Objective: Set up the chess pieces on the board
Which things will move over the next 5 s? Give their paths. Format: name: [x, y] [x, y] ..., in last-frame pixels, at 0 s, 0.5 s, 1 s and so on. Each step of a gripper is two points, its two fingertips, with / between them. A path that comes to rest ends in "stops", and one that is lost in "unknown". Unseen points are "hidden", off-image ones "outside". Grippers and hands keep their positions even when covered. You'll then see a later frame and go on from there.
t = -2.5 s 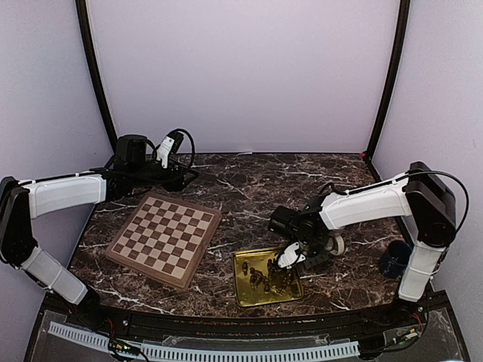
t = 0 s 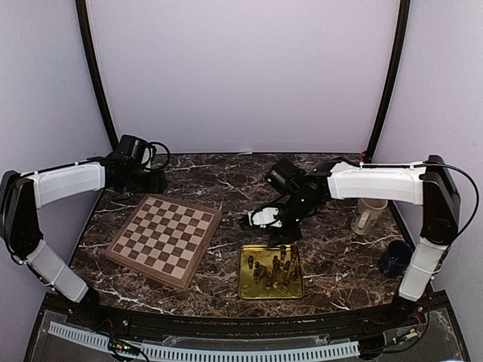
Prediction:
wooden chessboard: [165, 238] [165, 238] [165, 238] [165, 238] [165, 238] [189, 248] [200, 253] [200, 253] [206, 260] [209, 264] [210, 264]
gold square tray: [270, 271] [270, 271] [272, 271] [299, 267] [305, 265] stops
dark chess piece: [251, 262] hidden hidden hidden [284, 257] stops
dark chess pawn: [257, 274] [257, 274] [258, 274] [285, 270] [292, 269] stops
dark chess piece: [275, 261] [275, 261] [277, 261] [301, 255] [308, 254] stops
dark chess piece: [283, 253] [283, 253] [284, 253] [307, 248] [313, 246] stops
robot's left gripper: [147, 185]/[165, 185] [120, 201]/[139, 195] [120, 211]/[138, 203] [109, 213]/[126, 206] [119, 220]/[122, 218] [148, 228]/[150, 227] [149, 221]/[166, 217] [154, 227]/[170, 223] [161, 243]/[173, 239] [154, 241]/[170, 238] [153, 244]/[154, 244]
robot's right gripper: [270, 247]/[267, 234] [230, 284]/[226, 266] [232, 282]/[229, 267] [263, 275]/[261, 261] [266, 262]/[266, 245] [273, 251]/[274, 235] [258, 234]/[266, 221] [256, 229]/[268, 224] [247, 226]/[253, 227] [265, 228]/[268, 222] [265, 258]/[265, 257]

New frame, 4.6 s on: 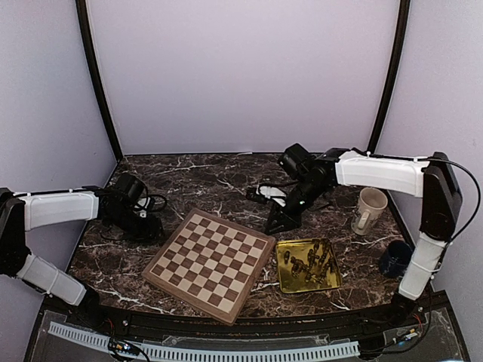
wooden chessboard: [210, 264] [210, 264] [205, 262] [217, 257] stops
dark chess piece: [287, 257] [287, 257] [287, 257] [287, 257] [287, 257] [287, 257] [287, 257] [285, 256] [284, 255] [276, 255] [261, 261]
robot's left gripper: [151, 240]/[166, 238] [154, 245]/[154, 245] [158, 253]/[158, 253] [167, 252]/[167, 252] [166, 193]/[178, 194] [187, 159]/[199, 162] stops
robot's right gripper: [266, 234]/[267, 229] [267, 259]/[267, 259] [268, 252]/[268, 252] [267, 230]/[268, 230] [277, 197]/[282, 185] [293, 244]/[295, 233] [289, 258]/[290, 248] [287, 257]/[287, 253] [284, 255]/[284, 251] [281, 250]/[281, 248] [260, 262]/[260, 259]

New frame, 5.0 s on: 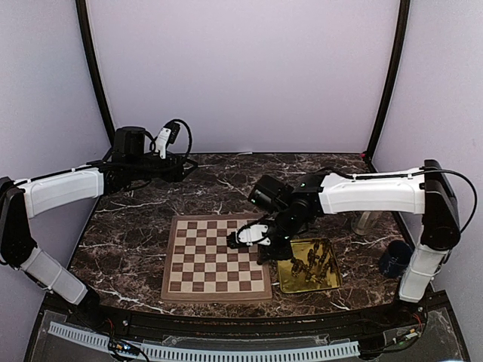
dark chess piece: [260, 261] [256, 272] stops
dark chess pawn: [294, 269] [294, 269] [294, 269] [294, 269] [294, 269] [294, 269] [293, 268] [286, 257] [267, 244] [248, 256] [248, 259]
robot's right gripper: [261, 260]/[261, 257] [257, 274]/[256, 271] [257, 277]/[255, 271] [263, 259]/[262, 244] [292, 256]/[293, 245] [294, 266]/[294, 256] [294, 269]/[294, 264] [285, 256]/[285, 253] [260, 244]/[259, 241] [247, 256]/[247, 253] [254, 254]/[253, 244]

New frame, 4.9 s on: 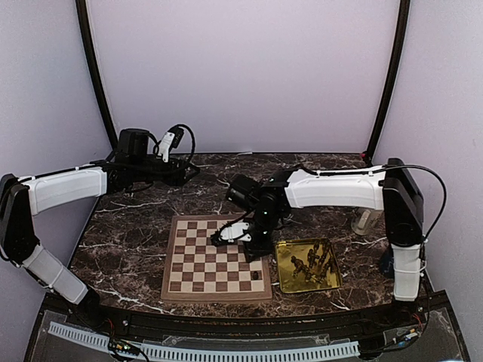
dark chess pawn: [248, 259] [248, 259] [248, 259] [248, 259] [248, 259] [242, 273] stops
robot's left gripper: [188, 166]/[199, 171] [217, 186]/[227, 195] [242, 239]/[247, 252] [248, 248]/[252, 258] [248, 254]/[249, 258] [241, 269]/[242, 272] [244, 269]/[245, 273] [244, 266]/[246, 276] [232, 204]/[241, 220] [197, 173]/[214, 183] [201, 177]/[217, 187]
robot's right gripper: [249, 260]/[248, 250] [303, 218]/[306, 210] [315, 202]/[319, 194] [314, 204]/[318, 196] [313, 205]/[317, 197] [312, 207]/[316, 199] [312, 207]/[316, 200] [312, 210]/[316, 203] [311, 204]/[314, 196] [302, 242]/[303, 234] [307, 252]/[308, 243]

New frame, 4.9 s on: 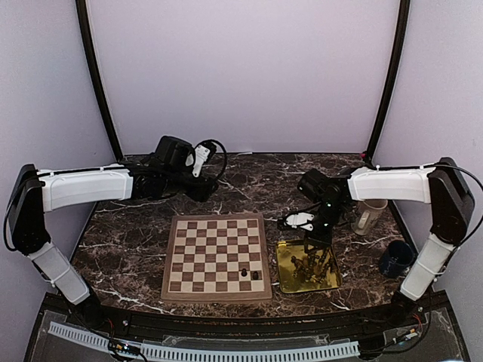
dark chess piece: [311, 254] [311, 254] [309, 253] [298, 246] [275, 250] [252, 255] [233, 260] [232, 267] [232, 275] stops
robot's left gripper: [200, 177]/[217, 187] [201, 177]/[218, 187] [202, 178]/[218, 188] [202, 178]/[218, 188] [202, 178]/[218, 188] [200, 177]/[216, 187] [193, 166]/[210, 175] stops
robot's right gripper: [307, 252]/[308, 243] [310, 256]/[312, 248] [307, 250]/[308, 247] [298, 240]/[299, 238] [291, 229]/[291, 227] [252, 238]/[252, 235] [231, 263]/[231, 260] [233, 273]/[232, 269] [233, 277]/[231, 271] [242, 279]/[238, 265] [245, 276]/[243, 267]

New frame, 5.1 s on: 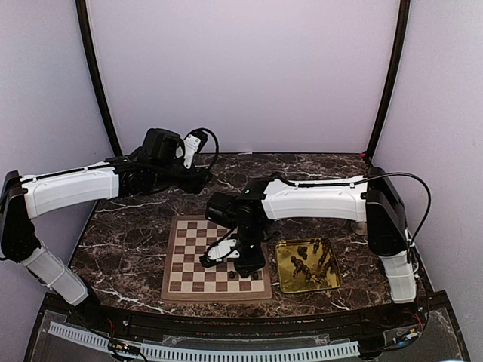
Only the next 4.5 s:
dark chess piece: [316, 247] [316, 247] [316, 247] [316, 247] [316, 247] [316, 247] [315, 247] [313, 247] [307, 240] [286, 248]
robot's right gripper: [245, 277]/[243, 268] [245, 278]/[243, 271] [246, 278]/[244, 267] [284, 232]/[285, 221] [320, 241]/[323, 233] [317, 243]/[320, 235] [316, 245]/[318, 240] [314, 244]/[315, 241] [305, 235]/[306, 231] [283, 246]/[283, 242]

